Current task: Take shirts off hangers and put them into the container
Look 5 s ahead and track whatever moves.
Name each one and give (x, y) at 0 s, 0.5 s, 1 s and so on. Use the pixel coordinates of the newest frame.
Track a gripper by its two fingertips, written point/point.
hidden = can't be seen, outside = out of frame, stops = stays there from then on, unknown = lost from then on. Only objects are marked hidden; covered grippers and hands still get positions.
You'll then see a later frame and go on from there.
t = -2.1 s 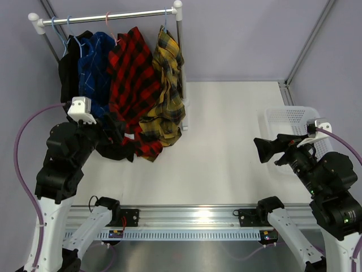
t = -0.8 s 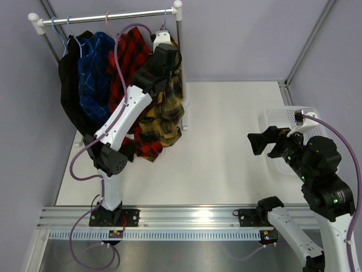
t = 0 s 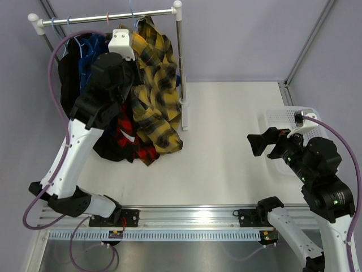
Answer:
yellow plaid shirt: (155, 91) (152, 108) (167, 124) (179, 150) stops
light blue hanger: (140, 39) (149, 67) (181, 87) (203, 121) (208, 120) (212, 122) (216, 124) (220, 127) stops
red and black plaid shirt: (128, 99) (131, 93) (136, 89) (136, 95) stops
pink hanger: (112, 50) (119, 50) stops
robot's left gripper: (138, 65)/(138, 65) (141, 96)/(141, 96) (162, 115)/(162, 115) (185, 137)/(185, 137) (191, 136)/(191, 136) (193, 137)/(193, 137) (188, 118)/(201, 130) (200, 112)/(211, 121) (203, 115)/(209, 120) (205, 121)/(208, 124) (202, 125)/(202, 125)
robot's right gripper: (248, 135)/(269, 133) (245, 133)/(266, 131) (249, 115)/(271, 111) (222, 116)/(241, 111) (212, 111)/(224, 105) (211, 106)/(211, 105) (219, 106)/(220, 106) (220, 108)/(220, 108) (220, 108)/(221, 108) (220, 109)/(221, 109) (220, 112)/(220, 112)

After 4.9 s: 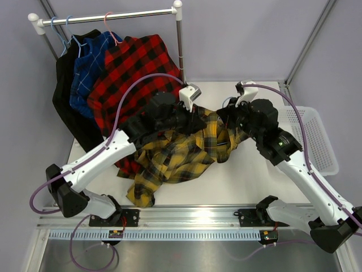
yellow plaid shirt: (182, 151) (182, 150) (186, 150) (189, 150) (199, 144) (194, 149) stops
light blue hanger: (219, 129) (221, 125) (220, 120) (219, 115) (223, 117) (217, 137) (211, 131) (197, 125) (183, 119) (172, 107) (166, 83)
robot's left gripper: (205, 124)/(206, 124) (187, 123)/(187, 124) (168, 139)/(168, 139) (175, 151)/(176, 152) (176, 145)/(191, 153) (150, 120)/(168, 131) (187, 129)/(202, 141) (194, 136)/(194, 136) (179, 135)/(179, 135) (143, 125)/(143, 125) (141, 74)/(141, 74)
robot's right gripper: (220, 111)/(220, 111) (229, 113)/(229, 113) (238, 100)/(238, 100) (240, 90)/(240, 90) (243, 86)/(243, 86) (228, 113)/(228, 113) (221, 102)/(222, 102) (221, 97)/(221, 97) (214, 108)/(234, 100) (224, 127)/(243, 119) (224, 131)/(243, 123)

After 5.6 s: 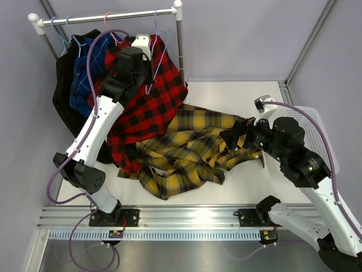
yellow plaid shirt: (194, 149) (194, 149) (193, 149) (201, 139) (216, 120) (243, 119) (284, 151) (288, 160) stops
robot's left gripper: (150, 72)/(152, 72) (129, 77)/(152, 78) (115, 103)/(138, 103) (117, 112)/(139, 112) (118, 112)/(140, 112) (118, 112)/(140, 112) (122, 111)/(144, 112) (125, 113)/(146, 114) (126, 114)/(147, 115) (127, 114)/(148, 115) (126, 117)/(147, 118)
robot's right gripper: (220, 133)/(239, 126) (205, 137)/(224, 133) (200, 141)/(218, 141) (210, 143)/(211, 143) (232, 93)/(232, 93) (321, 25)/(321, 25) outside (303, 131)/(303, 131) (291, 121)/(302, 135) (227, 125)/(246, 129) (213, 152)/(230, 154)

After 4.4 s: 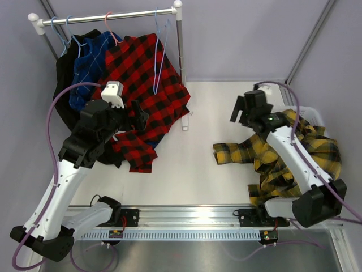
yellow plaid shirt: (287, 160) (287, 160) (291, 161) (293, 161) (291, 161) (290, 161) (290, 161) (293, 152) (288, 146) stops
robot's left gripper: (126, 114)/(148, 115) (127, 116)/(148, 118) (126, 118)/(146, 120) (125, 118)/(146, 120) (126, 119)/(146, 121) (132, 119)/(152, 121) (133, 117)/(152, 119) (129, 117)/(149, 120) (129, 121)/(149, 123) stops
robot's right gripper: (235, 116)/(254, 122) (213, 151)/(231, 153) (231, 151)/(231, 151) (312, 117)/(312, 117) (293, 145)/(294, 147) (296, 120)/(307, 139) (275, 148)/(287, 166) (293, 136)/(293, 136) (317, 109)/(317, 109) (289, 140)/(290, 142) (290, 114)/(303, 129)

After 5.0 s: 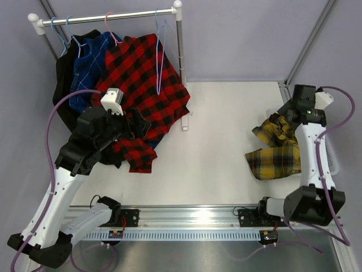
yellow plaid shirt: (286, 144) (286, 144) (286, 144) (287, 144) (289, 143) (296, 139) (295, 138) stops
robot's left gripper: (130, 121)/(150, 123) (131, 120)/(151, 122) (130, 122)/(150, 124) (130, 124)/(149, 127) (130, 124)/(149, 127) (130, 124)/(149, 127) (130, 124)/(149, 127) (130, 125)/(149, 127) (131, 124)/(150, 126) (129, 124)/(149, 126) (120, 100)/(142, 101)
robot's right gripper: (286, 114)/(300, 128) (243, 149)/(261, 154) (247, 148)/(261, 159) (257, 152)/(267, 162) (263, 146)/(263, 146) (315, 126)/(315, 126) (310, 146)/(310, 146) (303, 142)/(310, 152) (304, 110)/(315, 125) (279, 129)/(289, 141) (296, 88)/(313, 105)

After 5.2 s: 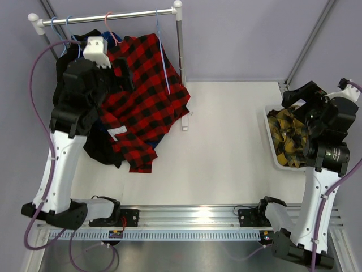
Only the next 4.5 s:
red and black plaid shirt: (140, 99) (140, 99) (140, 102) (140, 103) (141, 115) (145, 133) (152, 139) (167, 131) (174, 134) (180, 138)
pink hanger: (120, 51) (120, 51) (120, 51) (118, 48) (124, 72) (143, 107) (168, 115) (199, 100) (211, 104) (222, 108)
robot's left gripper: (106, 74)/(131, 74) (102, 66)/(122, 65) (120, 70)/(121, 70) (116, 62)/(117, 62) (126, 97)/(127, 97) (136, 131)/(136, 132) (160, 144)/(160, 144) (185, 111)/(186, 111) (203, 124)/(203, 124) (212, 125)/(212, 126)
robot's right gripper: (286, 92)/(303, 106) (258, 112)/(275, 120) (255, 116)/(272, 122) (253, 117)/(270, 124) (250, 118)/(268, 124) (244, 122)/(262, 126) (241, 121)/(259, 124) (242, 110)/(262, 106) (236, 102)/(253, 94) (220, 101)/(231, 97)

